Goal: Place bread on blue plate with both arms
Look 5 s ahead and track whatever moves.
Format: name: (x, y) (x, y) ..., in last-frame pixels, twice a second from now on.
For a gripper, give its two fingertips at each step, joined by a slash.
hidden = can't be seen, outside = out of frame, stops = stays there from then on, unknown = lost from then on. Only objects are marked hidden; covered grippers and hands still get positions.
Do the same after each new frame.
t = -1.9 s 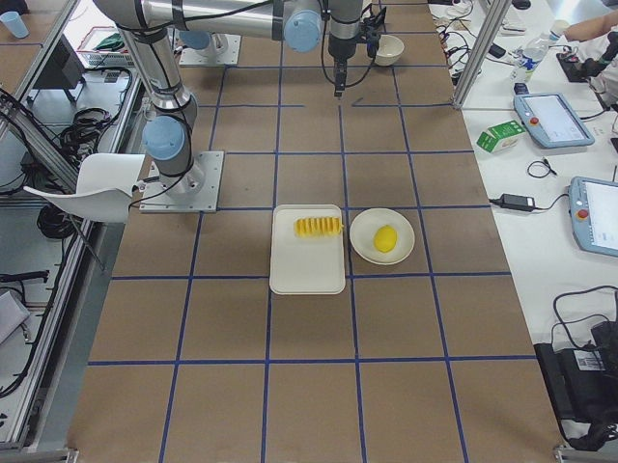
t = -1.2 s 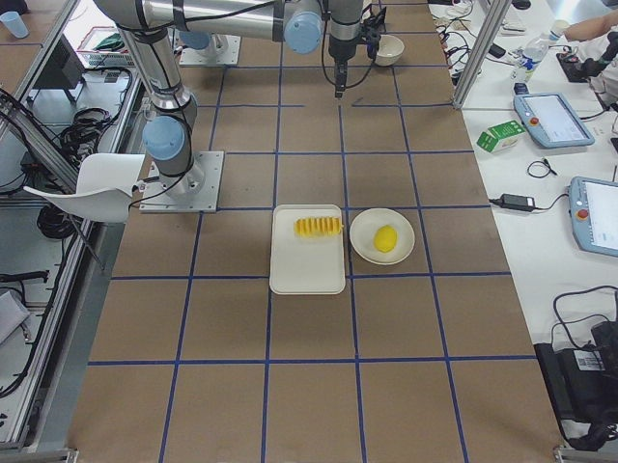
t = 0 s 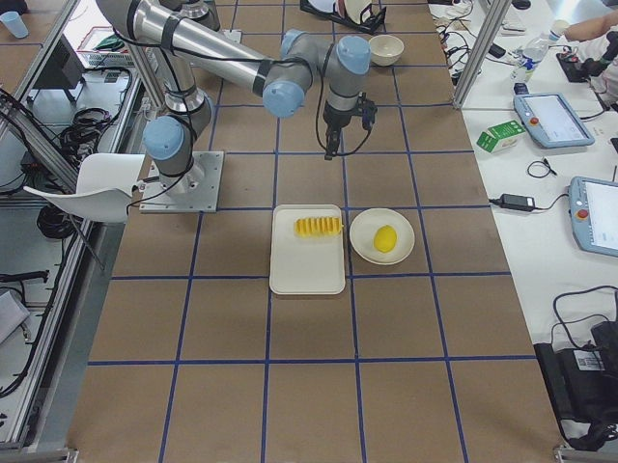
ridged yellow bread: (319, 227) (319, 227) (319, 227) (320, 226) (321, 224) (323, 223) (327, 213) (332, 199) (335, 189) stops
left gripper: (328, 160)/(330, 152) (325, 192)/(326, 184) (322, 224)/(322, 215) (323, 230)/(323, 221) (325, 228)/(324, 221) (327, 227)/(326, 220) (331, 216)/(330, 210) (335, 202)/(335, 196) (339, 192)/(338, 185) stops

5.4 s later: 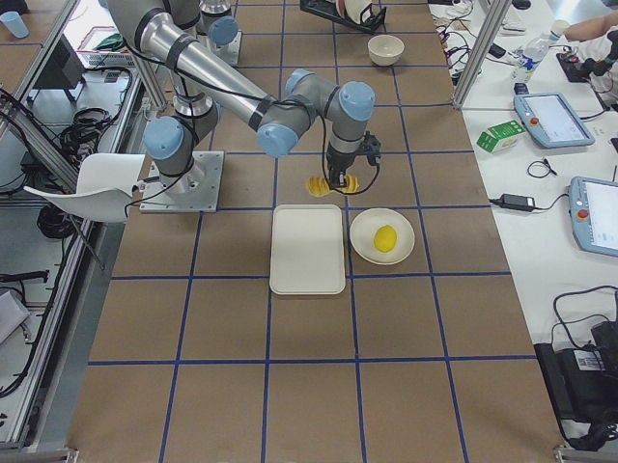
ridged yellow bread: (332, 185) (331, 184) (330, 181) (332, 160) (333, 140) (332, 123) (331, 110) (330, 98) (329, 101) stops
blue plate: hidden hidden (343, 53) (342, 73) (340, 93) (340, 101) stops
left gripper: (337, 188)/(336, 181) (336, 187)/(336, 180) (335, 184)/(335, 177) (335, 163)/(335, 157) (336, 143)/(336, 137) (336, 126)/(336, 121) (335, 113)/(335, 107) (335, 100)/(336, 94) (348, 94)/(349, 88) (360, 88)/(362, 82) (366, 78)/(368, 72)
right gripper: outside outside (341, 40)/(341, 35) (341, 60)/(341, 55) (342, 79)/(342, 75) outside outside outside outside outside outside

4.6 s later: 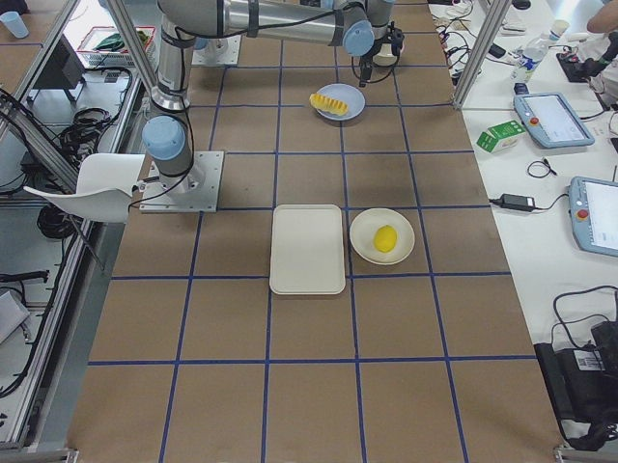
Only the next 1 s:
left gripper: (362, 87)/(364, 81) (366, 77)/(368, 71) (347, 83)/(348, 76)

